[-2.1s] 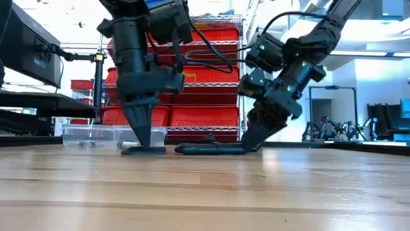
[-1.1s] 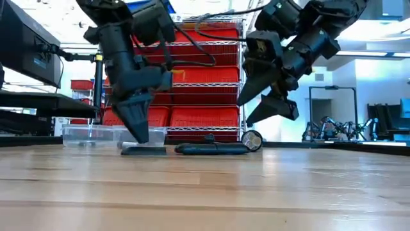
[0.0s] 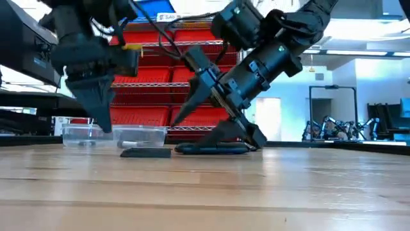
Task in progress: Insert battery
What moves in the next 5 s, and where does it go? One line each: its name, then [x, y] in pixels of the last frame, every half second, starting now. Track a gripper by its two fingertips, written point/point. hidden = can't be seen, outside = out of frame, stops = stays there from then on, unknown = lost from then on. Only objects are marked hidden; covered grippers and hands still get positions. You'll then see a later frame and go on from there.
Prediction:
black battery cover: [146, 153] [146, 153] [146, 153] [146, 153] [146, 153] [146, 153] [162, 150] [170, 143] [172, 139] [163, 123] [152, 94]
left gripper: [108, 133]/[108, 131] [116, 151]/[117, 149] [122, 154]/[123, 151] [120, 154]/[122, 151] [110, 154]/[115, 152] [108, 156]/[115, 154] [130, 157]/[136, 155] [138, 152]/[144, 150] [140, 140]/[144, 137] [159, 112]/[159, 108] [156, 120]/[145, 103]
right gripper: [172, 126]/[190, 148] [172, 126]/[189, 148] [168, 130]/[184, 153] [161, 131]/[181, 154] [160, 131]/[181, 154] [160, 131]/[181, 155] [159, 129]/[181, 151] [160, 128]/[177, 143] [167, 130]/[172, 138] [161, 116]/[165, 124] [149, 89]/[153, 97]

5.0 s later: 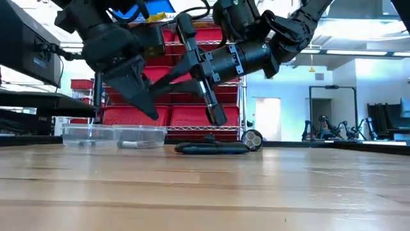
black battery cover: [152, 94] [153, 97] [153, 99] [158, 92] [167, 99] [186, 122] [190, 130] [190, 134] [191, 138] [192, 142] [193, 145]
left gripper: [156, 120]/[145, 103] [156, 119]/[143, 105] [156, 119]/[147, 110] [160, 110]/[154, 104] [167, 117]/[162, 113] [186, 140]/[180, 137] [189, 147]/[184, 143] [188, 149]/[183, 145] [187, 152]/[183, 147] [199, 150]/[187, 145] [200, 146]/[184, 141]
right gripper: [149, 89]/[153, 97] [150, 92]/[154, 100] [150, 89]/[155, 100] [168, 69]/[172, 97] [224, 97]/[226, 104] [251, 109]/[253, 111] [255, 100]/[258, 102] [255, 92]/[258, 94] [254, 92]/[256, 94] [252, 90]/[254, 92] [250, 90]/[253, 94]

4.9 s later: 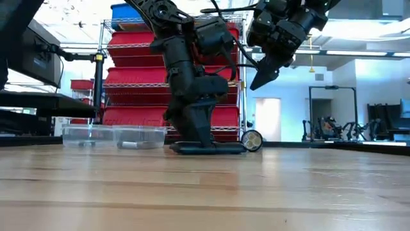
black remote control: [209, 148] [209, 148] [209, 148] [209, 148] [209, 148] [212, 149] [211, 140] [218, 106] [224, 120] [230, 135] [236, 150]
left gripper: [209, 148]/[191, 144] [164, 135]/[159, 131] [145, 144]/[147, 141] [148, 153]/[149, 150] [165, 155]/[163, 152] [171, 156]/[168, 153] [172, 144]/[168, 142] [180, 116]/[168, 126] [190, 125]/[177, 132] [201, 134]/[185, 138] [211, 143]/[194, 144]
right gripper: [250, 88]/[252, 90] [252, 97]/[256, 106] [252, 124]/[259, 135] [247, 150]/[251, 153] [243, 149]/[247, 152] [243, 149]/[247, 152] [247, 148]/[252, 151] [250, 90]/[254, 105] [256, 110]/[260, 121] [261, 130]/[265, 138] [266, 150]/[271, 154]

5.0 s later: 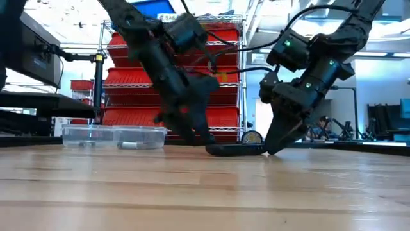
black remote control: [236, 150] [247, 151] [250, 151] [250, 151] hidden [250, 151] stops
left gripper: [211, 143]/[194, 144] [231, 147]/[215, 153] [225, 94]/[213, 103] [227, 127]/[219, 130] outside [231, 144]/[227, 144] [227, 115]/[225, 113] [225, 105]/[222, 103] [228, 123]/[225, 121] [228, 136]/[226, 134] [219, 126]/[217, 124]
right gripper: [266, 150]/[271, 154] [263, 150]/[269, 154] [276, 103]/[281, 109] [283, 85]/[291, 90] outside [299, 99]/[307, 104] [299, 100]/[307, 105] [299, 100]/[307, 105] [303, 101]/[310, 105] [305, 101]/[312, 106] [301, 100]/[309, 105]

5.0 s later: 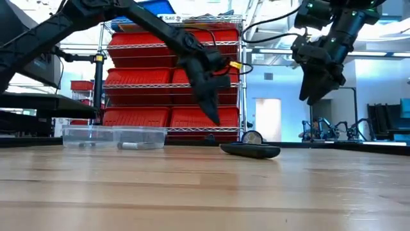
small silver battery: hidden hidden hidden [215, 146] [216, 136] [199, 125] [172, 108] [151, 133] [153, 141] stops
left gripper: [219, 126]/[217, 124] [218, 133]/[215, 131] [217, 141]/[214, 139] [218, 145]/[215, 144] [222, 138]/[219, 136] [206, 128]/[204, 126] [179, 113]/[176, 110] [151, 113]/[147, 110] [137, 97]/[129, 95] outside outside

